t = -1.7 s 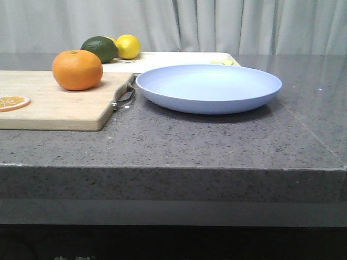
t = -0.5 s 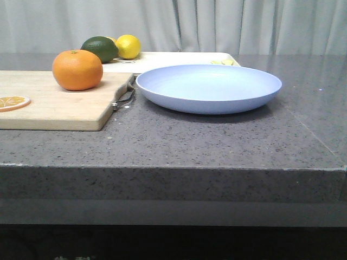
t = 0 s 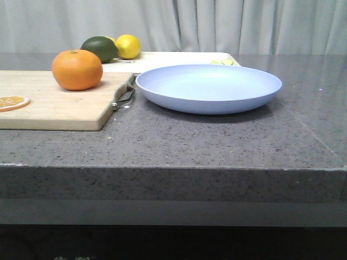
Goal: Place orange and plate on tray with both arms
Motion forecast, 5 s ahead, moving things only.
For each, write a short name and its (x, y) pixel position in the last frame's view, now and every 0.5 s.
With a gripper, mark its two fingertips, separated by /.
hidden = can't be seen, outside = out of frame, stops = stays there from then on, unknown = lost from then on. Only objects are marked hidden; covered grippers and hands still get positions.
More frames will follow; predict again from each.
whole orange: (78, 70) (78, 70) (78, 70) (78, 70) (78, 70) (78, 70) (78, 70) (78, 70) (78, 70) (132, 62) (187, 53)
robot's left gripper: outside outside outside outside outside (47, 0)/outside (77, 42)/(113, 38) (80, 59)/(116, 57) (84, 65)/(114, 64) (97, 23)/(127, 19) (190, 23)/(224, 18)

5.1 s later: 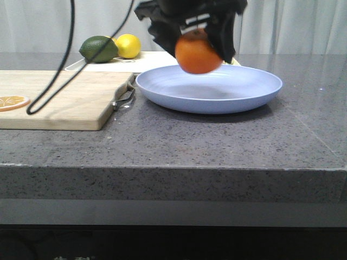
whole orange: (199, 51) (200, 60) (202, 70) (203, 77) stops
robot's left gripper: (205, 34)/(239, 31) (210, 62)/(245, 61) (206, 36)/(249, 32) (212, 3)/outside outside outside outside stops
robot's right gripper: outside outside outside outside outside outside outside outside outside outside (331, 15)/outside

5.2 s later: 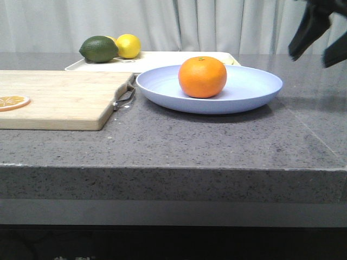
whole orange: (203, 77) (203, 77) (194, 64) (185, 51) (175, 35) (165, 17) (162, 17) (165, 28) (168, 39) (163, 51) (162, 53)
light blue plate: (209, 89) (209, 89) (200, 77) (191, 64) (179, 46) (166, 27) (163, 25) (165, 35) (168, 45) (166, 57) (164, 59)
robot's right gripper: (298, 50)/(327, 59) (263, 78)/(283, 86) (264, 84)/(268, 86) (253, 68)/(256, 70) (231, 17)/(234, 20) (211, 12)/(213, 14) (208, 48)/(210, 50) (210, 48)/(212, 50) (212, 52)/(214, 54) (206, 55)/(211, 59) (208, 31)/(218, 41)

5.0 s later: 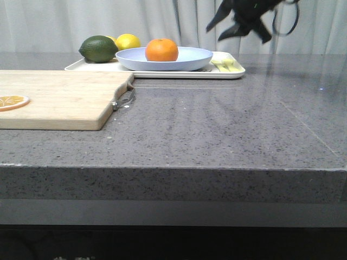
robot's right gripper: (208, 30)/(218, 40) outside outside outside stops

